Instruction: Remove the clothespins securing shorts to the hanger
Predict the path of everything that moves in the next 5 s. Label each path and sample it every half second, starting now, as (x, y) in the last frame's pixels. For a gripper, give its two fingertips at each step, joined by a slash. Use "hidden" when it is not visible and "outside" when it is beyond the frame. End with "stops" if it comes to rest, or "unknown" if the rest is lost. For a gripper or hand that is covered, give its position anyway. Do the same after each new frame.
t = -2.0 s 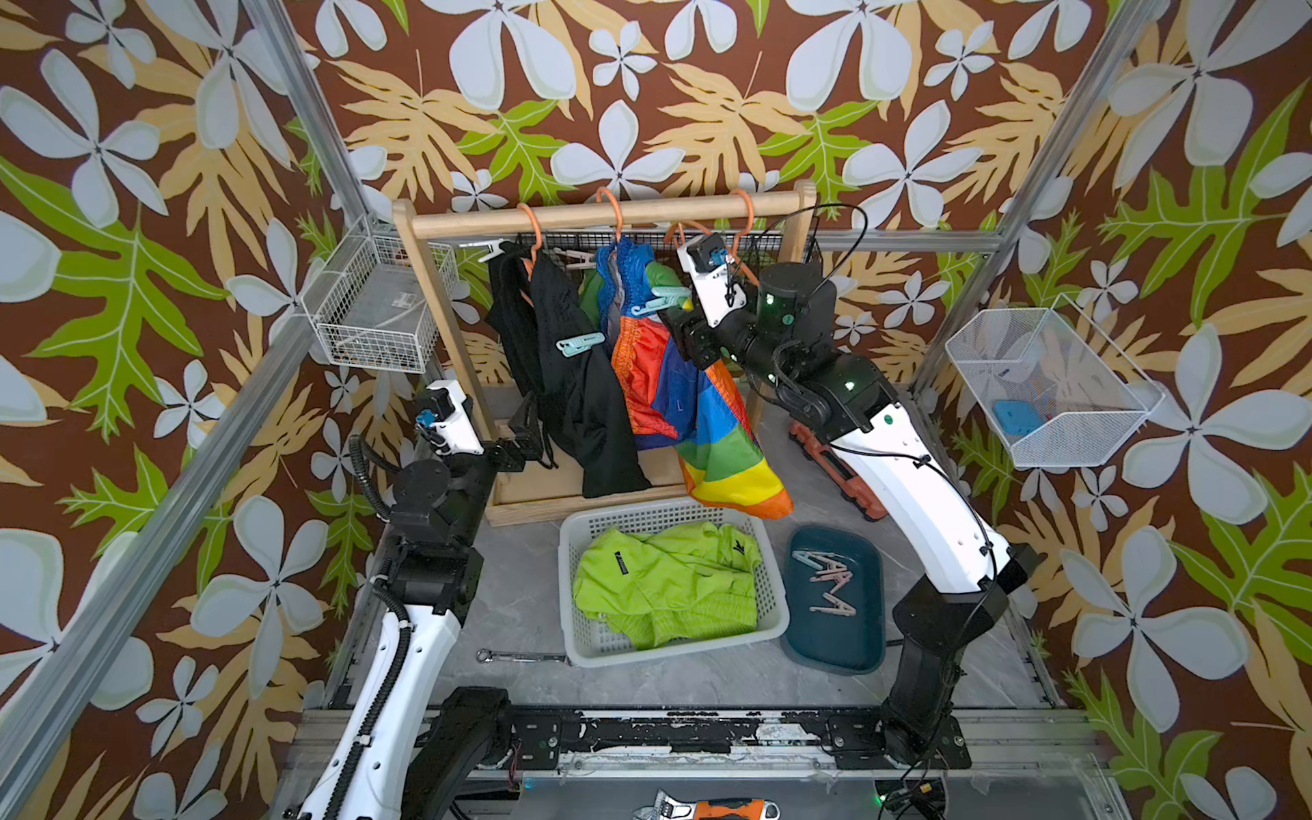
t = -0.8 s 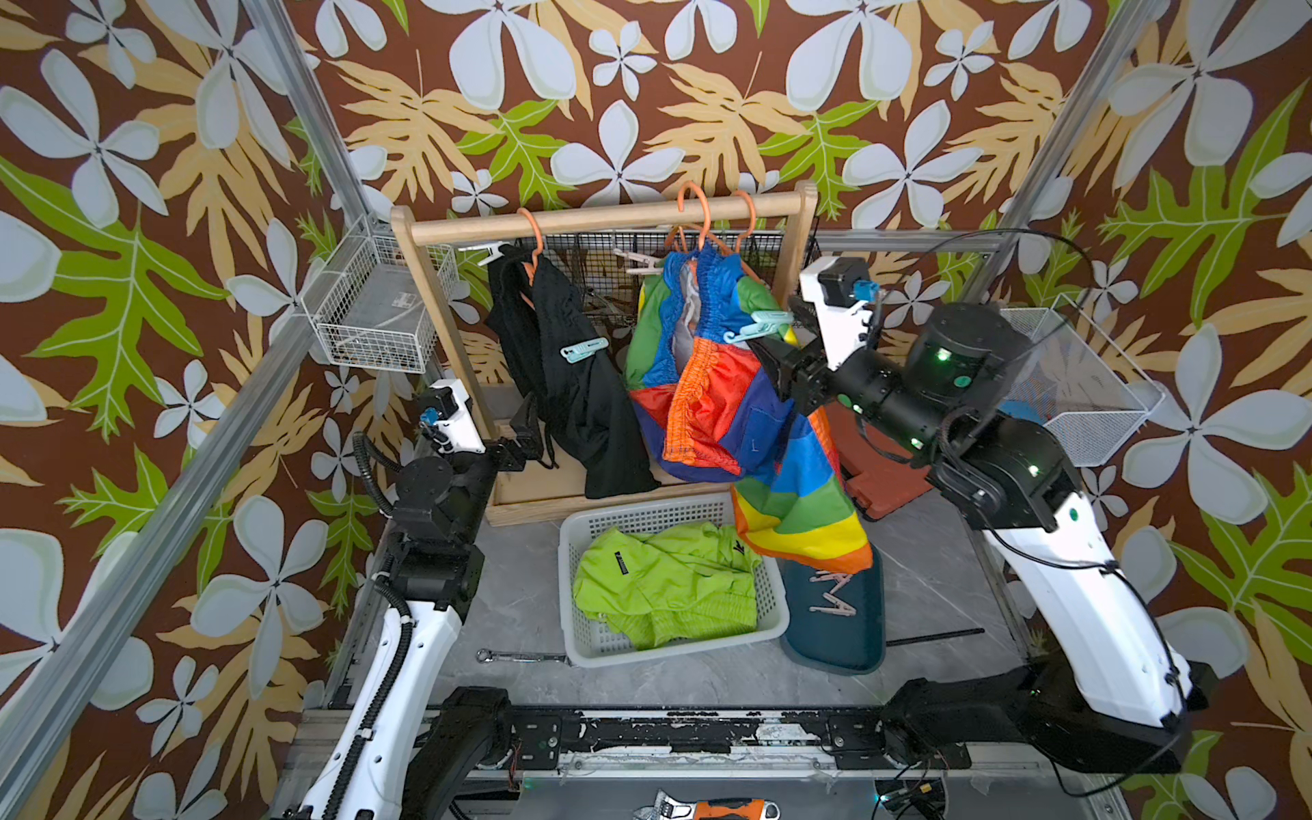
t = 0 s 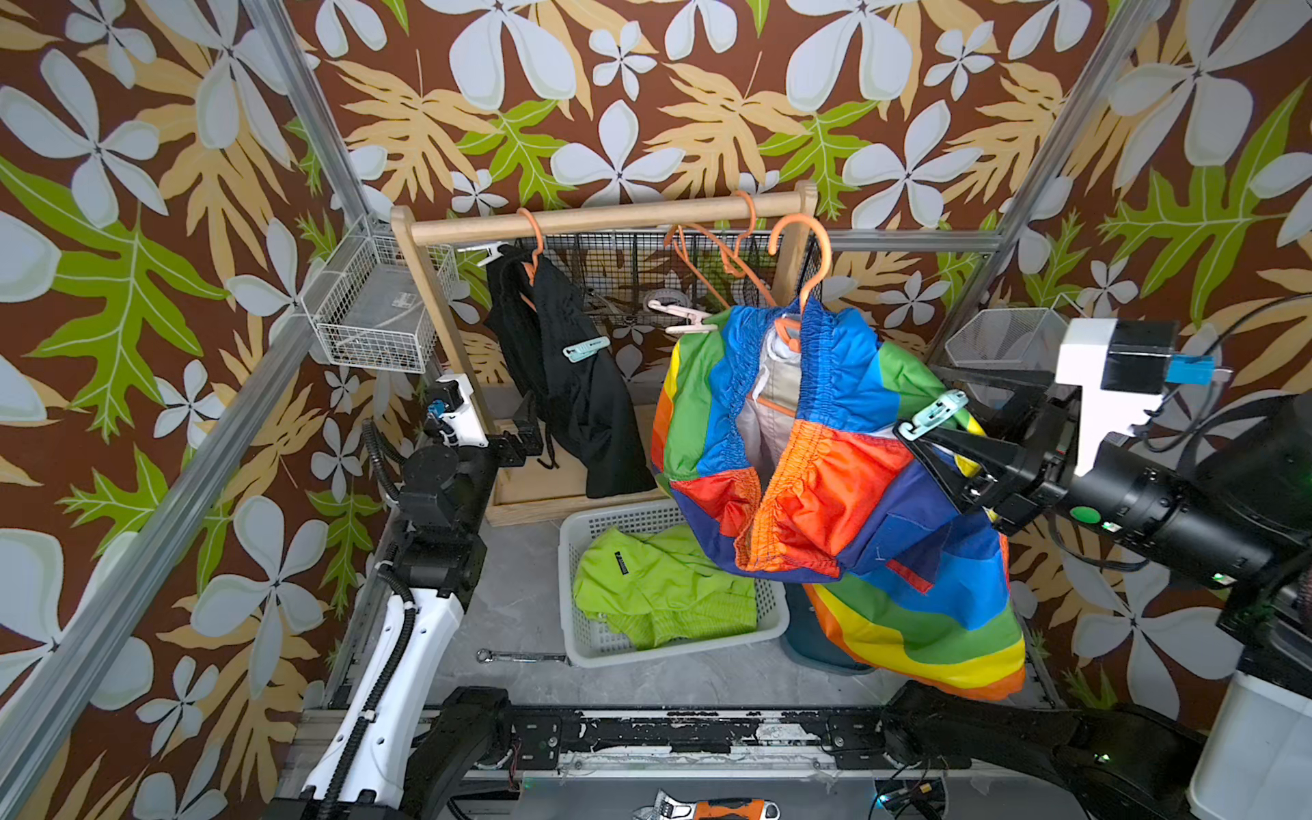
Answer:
rainbow shorts: (843, 488) (824, 533) (730, 525) (674, 519) (667, 517) (663, 524) (662, 527) (658, 521) stops
orange plastic hanger: (808, 351) (779, 385) (652, 404) (592, 428) (583, 428) (572, 439) (566, 443) (578, 437) (593, 429) (607, 429) (610, 433)
teal clothespin: (933, 414) (908, 441) (724, 414) (658, 430) (645, 429) (629, 439) (624, 444) (631, 432) (640, 418) (656, 413) (654, 417)
pale pink clothespin: (681, 316) (646, 365) (568, 414) (527, 437) hidden hidden hidden hidden hidden hidden hidden
robot's left gripper: (468, 398)/(530, 394) (463, 397)/(525, 393) (450, 396)/(515, 391) (438, 397)/(503, 391) (515, 383)/(563, 409) (529, 384)/(564, 406) (536, 387)/(557, 399) (542, 392)/(546, 394) (536, 387)/(541, 388) (563, 395)/(568, 396) (574, 404)/(578, 405)
robot's right gripper: (891, 421)/(919, 376) (866, 450)/(881, 406) (709, 433)/(721, 400) (649, 453)/(650, 416) (637, 449)/(638, 412) (620, 463)/(618, 426) (617, 469)/(615, 431) (615, 474)/(614, 437) (667, 440)/(691, 391) (689, 473)/(719, 419) (656, 439)/(673, 396)

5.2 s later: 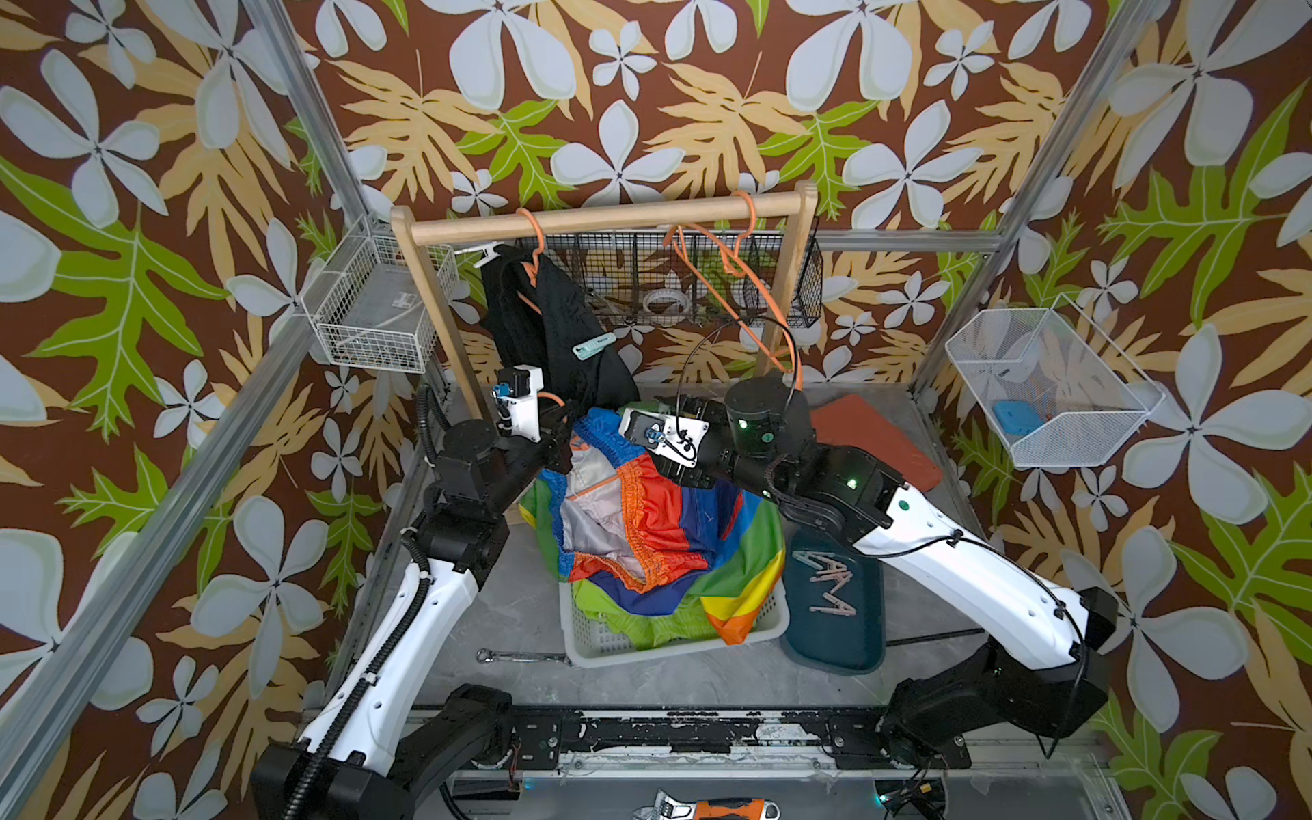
teal clothespin: (654, 418) (645, 418) (638, 417) (638, 411) hidden hidden hidden hidden hidden (811, 560) (810, 560)
robot's right gripper: (647, 440)/(659, 402) (657, 439)/(666, 410) (655, 430)/(661, 410) (658, 422)/(662, 408) (658, 418)/(662, 408) (657, 414)/(659, 408) (656, 409)/(657, 407) (664, 398)/(665, 397) (782, 451)/(783, 450) (837, 554)/(841, 554) (820, 550)/(849, 555)

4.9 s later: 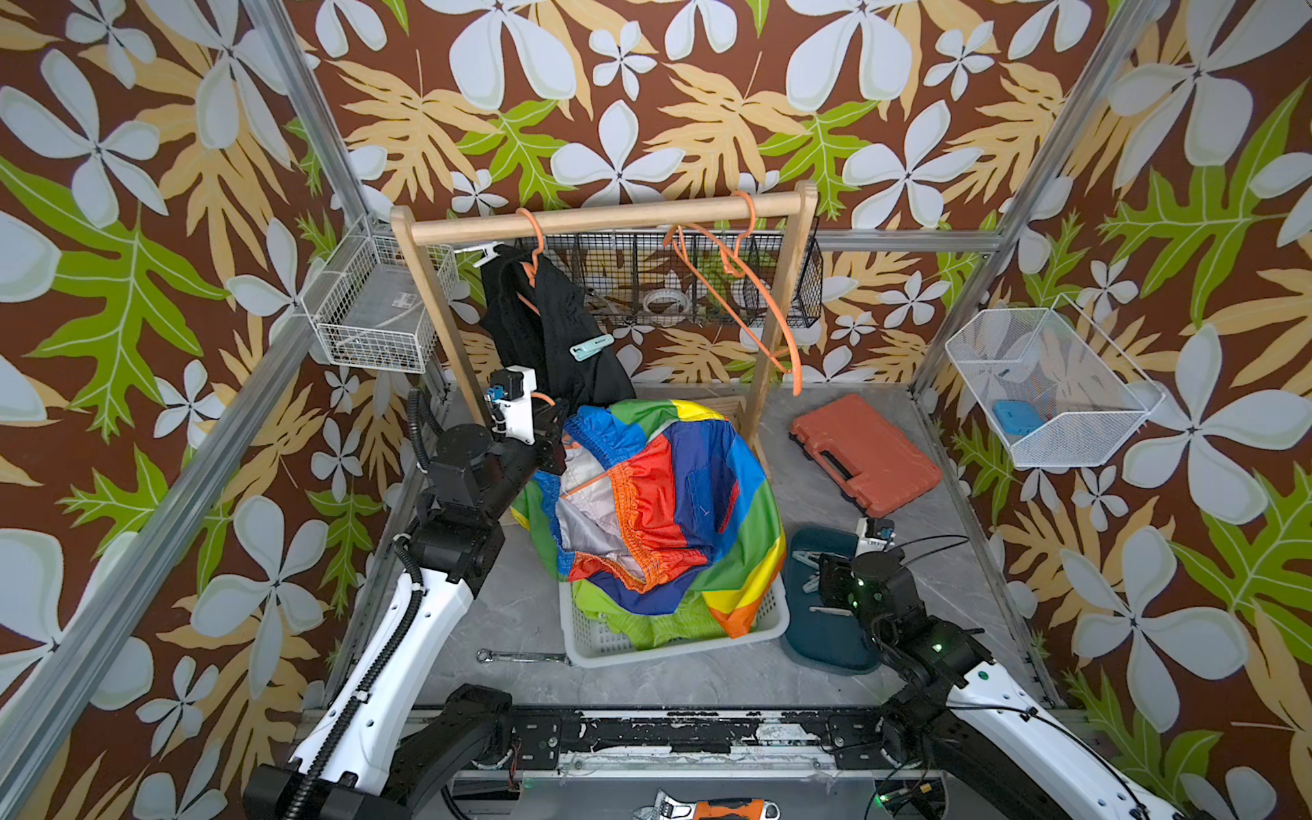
orange plastic hanger: (605, 435) (605, 435) (603, 437) (638, 455) (643, 457) (646, 462) (646, 463) (648, 458) (658, 443) stops
robot's left gripper: (561, 402)/(566, 403) (561, 402)/(566, 403) (561, 403)/(566, 404) (608, 422)/(613, 424) (620, 426)/(625, 428) (637, 431)/(642, 433) (636, 435)/(640, 437) (604, 417)/(632, 431) (525, 410)/(570, 421) (513, 423)/(545, 431) (536, 425)/(560, 438)
robot's right gripper: (822, 558)/(847, 562) (800, 506)/(817, 505) (693, 543)/(706, 536) (694, 554)/(712, 544) (710, 506)/(740, 480) (669, 467)/(693, 427) (669, 466)/(673, 456) (685, 470)/(686, 468) (702, 447)/(702, 445) stops

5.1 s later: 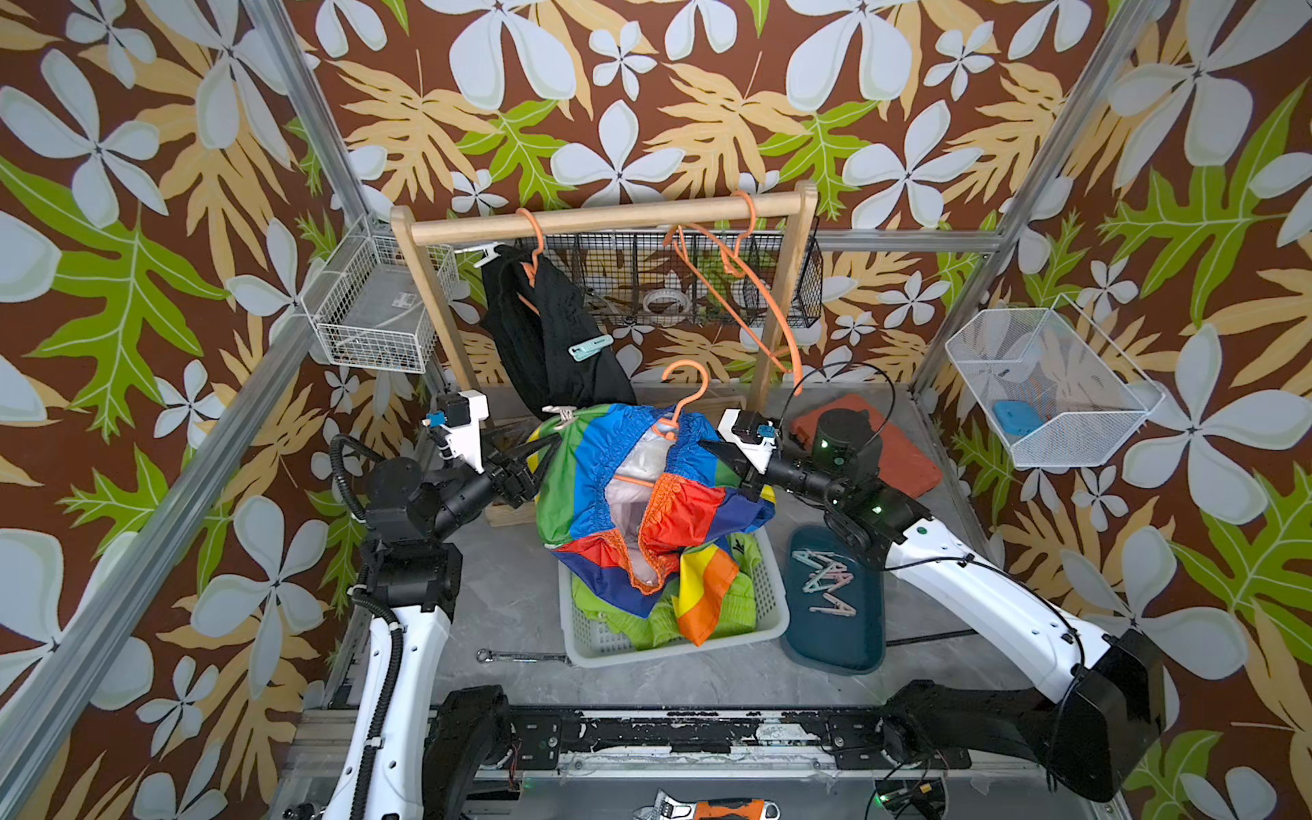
rainbow shorts: (648, 510) (651, 508) (658, 513) (660, 517) (659, 519) (667, 532) stops
orange plastic hanger: (656, 435) (662, 434) (670, 439) (670, 442) (668, 446) (683, 468) stops
pale pink clothespin: (558, 416) (569, 407) (579, 407) (575, 417) (582, 418) (611, 429) (614, 430) (615, 430) (616, 429) (627, 423) hidden
robot's left gripper: (533, 423)/(558, 436) (548, 427)/(551, 429) (572, 441)/(576, 443) (562, 445)/(567, 447) (559, 442)/(563, 444) (589, 455)/(593, 457) stops
robot's right gripper: (699, 440)/(700, 439) (696, 440)/(697, 438) (704, 445)/(722, 417) (719, 433)/(744, 399) (697, 434)/(718, 395) (633, 435)/(642, 391) (613, 456)/(619, 416) (609, 451)/(613, 423) (610, 443)/(611, 436) (616, 432)/(616, 427) (680, 445)/(683, 438)

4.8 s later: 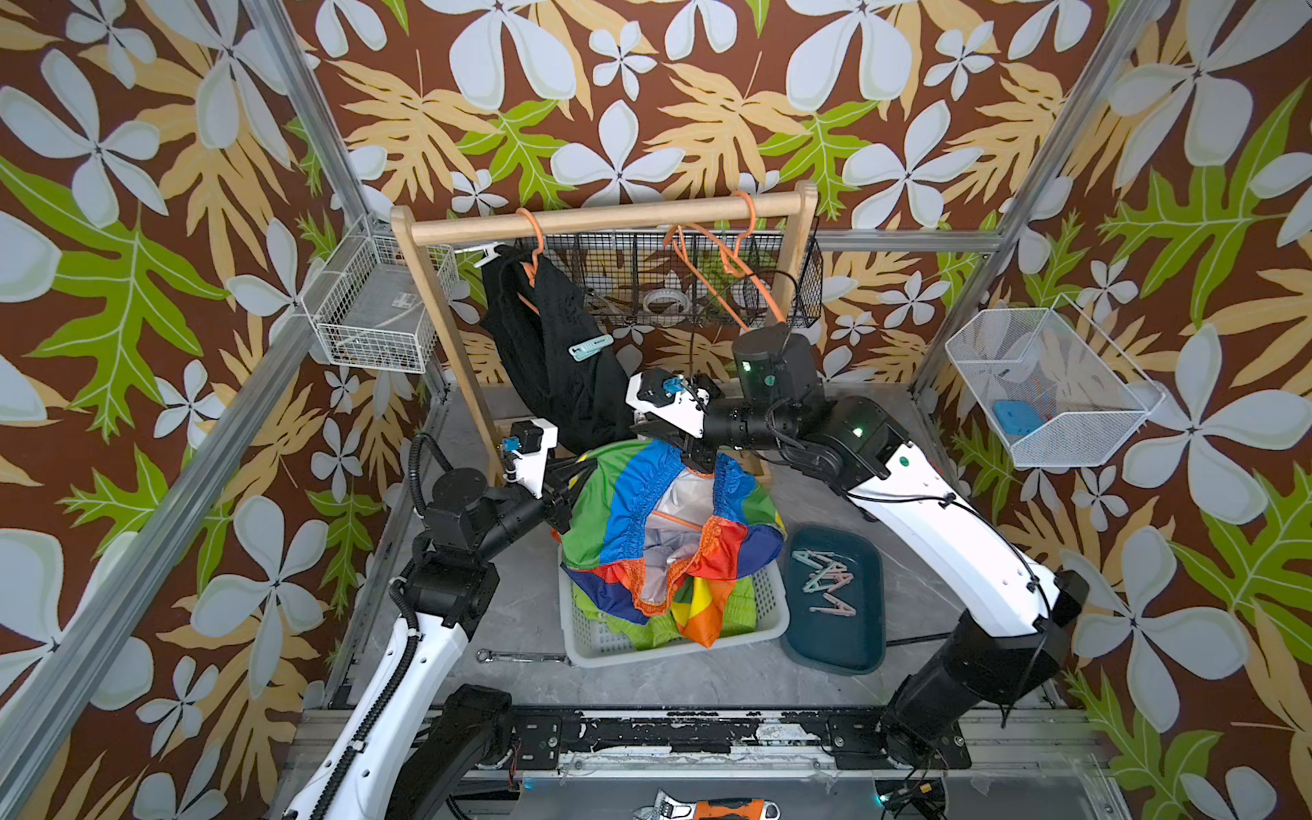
pale pink clothespin: (642, 418) hidden hidden hidden (812, 613) stops
robot's right gripper: (635, 428)/(637, 422) (745, 492)/(749, 487) (808, 550)/(817, 548) (813, 575)/(838, 579) (776, 505)/(804, 502) (725, 434)/(749, 424) (719, 436)/(740, 429) (719, 421)/(723, 419) (719, 414)/(720, 414) (714, 411)/(715, 410) (696, 422)/(708, 416)

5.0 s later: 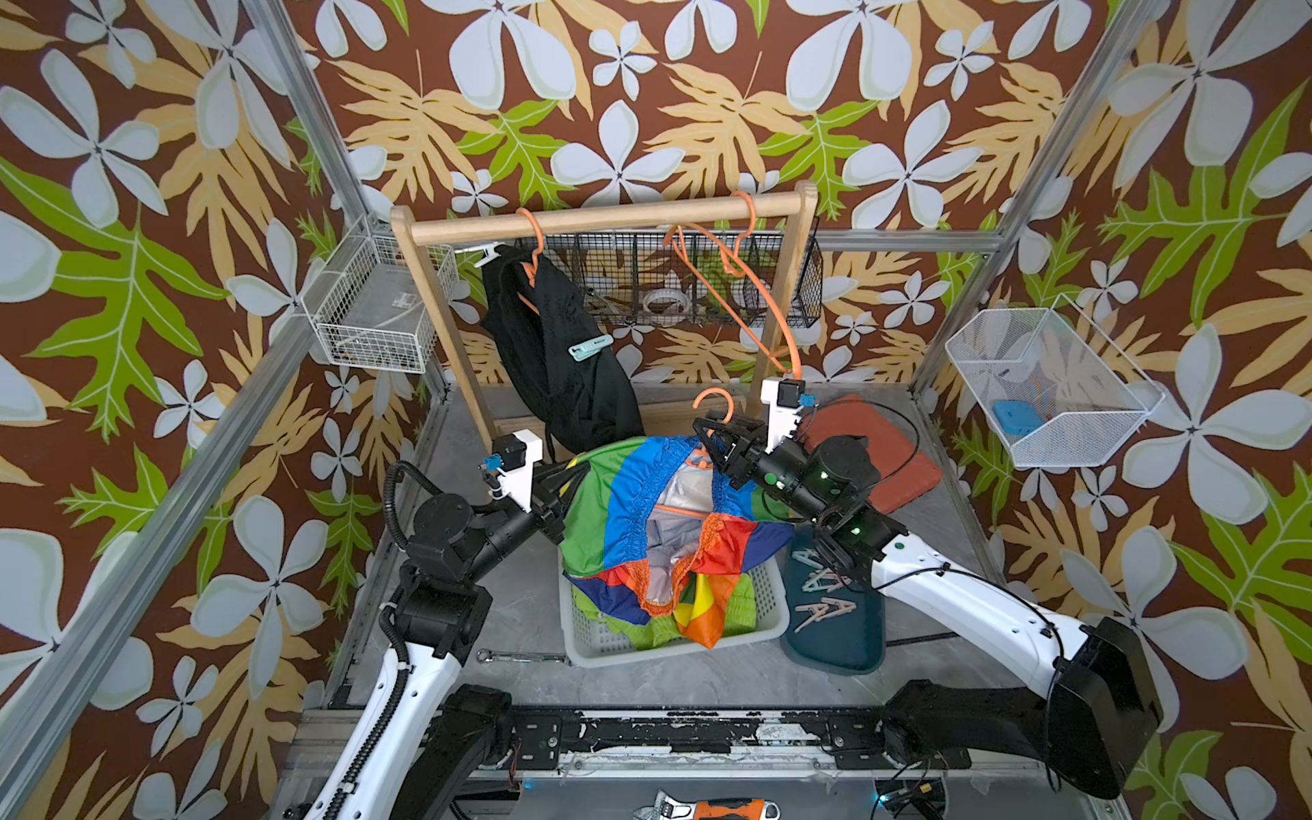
orange plastic hanger: (687, 461) (687, 453) (690, 451) (691, 445) (693, 447) (706, 463) (717, 470) (710, 450) (687, 432) (699, 437) (649, 405)
robot's left gripper: (584, 460)/(588, 464) (574, 450)/(598, 466) (554, 427)/(612, 449) (617, 449)/(678, 474) (631, 464)/(639, 467) (593, 439)/(596, 439) (556, 437)/(559, 438) (564, 458)/(566, 458) (556, 457)/(558, 457) (581, 461)/(584, 462) (593, 479)/(595, 479)
robot's right gripper: (696, 422)/(708, 416) (701, 407)/(702, 407) (701, 413)/(702, 413) (699, 401)/(700, 400) (704, 403)/(705, 403) (712, 426)/(713, 426) (741, 437)/(742, 437) (723, 402)/(723, 402) (702, 379)/(702, 379) (729, 396)/(730, 396) (674, 370)/(674, 370)

